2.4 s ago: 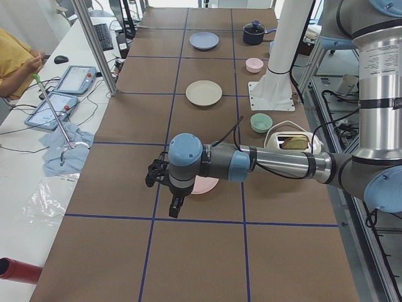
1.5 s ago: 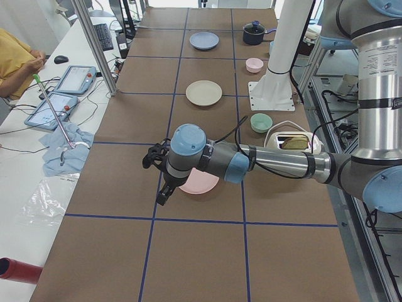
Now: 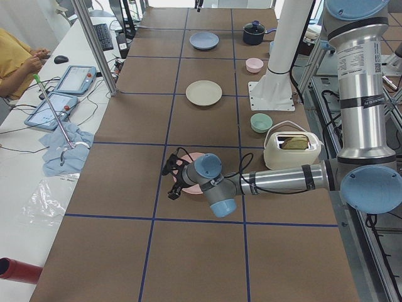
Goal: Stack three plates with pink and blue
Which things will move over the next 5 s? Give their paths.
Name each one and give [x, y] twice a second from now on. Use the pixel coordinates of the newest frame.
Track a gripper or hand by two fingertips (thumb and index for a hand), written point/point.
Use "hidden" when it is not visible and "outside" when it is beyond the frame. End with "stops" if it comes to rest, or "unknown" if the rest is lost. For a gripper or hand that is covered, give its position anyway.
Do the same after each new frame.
pink plate: [196, 173] [196, 173] [196, 172] [196, 171] [195, 164] [191, 147] [187, 130] [186, 115] [192, 102] [198, 89] [202, 89]
hand on the right: [46, 52]/[50, 53] [44, 53]/[47, 57] [42, 54]/[45, 58] stops
robot's left gripper: [170, 193]/[179, 175] [181, 200]/[187, 183] [186, 197]/[191, 183] [188, 191]/[189, 189] [188, 192]/[189, 190] [190, 183]/[191, 182] [187, 164]/[188, 163] [176, 124]/[177, 123] [189, 101]/[189, 101] [195, 100]/[195, 99] [199, 103]/[200, 98]

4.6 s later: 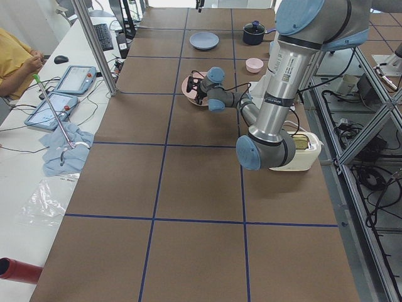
blue plate: [204, 40] [204, 40] [204, 40] [204, 40] [204, 40] [204, 41] [204, 42] [204, 43] [200, 49] [196, 57] [191, 66]
robot's left gripper: [197, 100]/[197, 99] [198, 104]/[200, 96] [185, 113]/[193, 101] [174, 134]/[186, 123] [173, 137]/[186, 126] [173, 137]/[186, 125] [173, 137]/[186, 125] [173, 137]/[185, 126] [159, 147]/[172, 133] [152, 184]/[165, 166] [166, 214]/[175, 194]
robot's right gripper: [200, 14]/[197, 11] [200, 14]/[197, 11] [199, 21]/[197, 16] [203, 33]/[202, 28] [205, 35]/[204, 30] [206, 36]/[205, 34] [205, 36]/[205, 35] [203, 35]/[203, 35] [192, 37]/[191, 37] [186, 44]/[186, 44] [196, 59]/[196, 59]

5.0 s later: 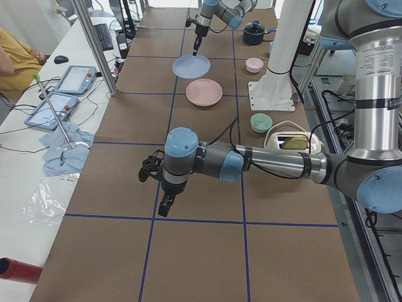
blue plate: [191, 66] [196, 76] [201, 86] [203, 91] stops
hand on the left: outside outside outside [34, 43]/[37, 46] [45, 54]/[49, 57] stops
robot's left gripper: [166, 215]/[176, 194] [168, 217]/[177, 196] [168, 217]/[177, 195] [168, 216]/[177, 195] [171, 217]/[179, 196] [178, 224]/[185, 201] [183, 228]/[190, 206] [189, 230]/[195, 208] [188, 226]/[194, 204] [187, 219]/[193, 196] [187, 219]/[193, 196]
robot's right gripper: [197, 60]/[197, 60] [207, 72]/[207, 72] [206, 77]/[206, 77] [204, 77]/[205, 74] [191, 61]/[192, 55] [180, 31]/[179, 25] [189, 14]/[187, 9] [204, 14]/[203, 9] [206, 12]/[205, 7] stops

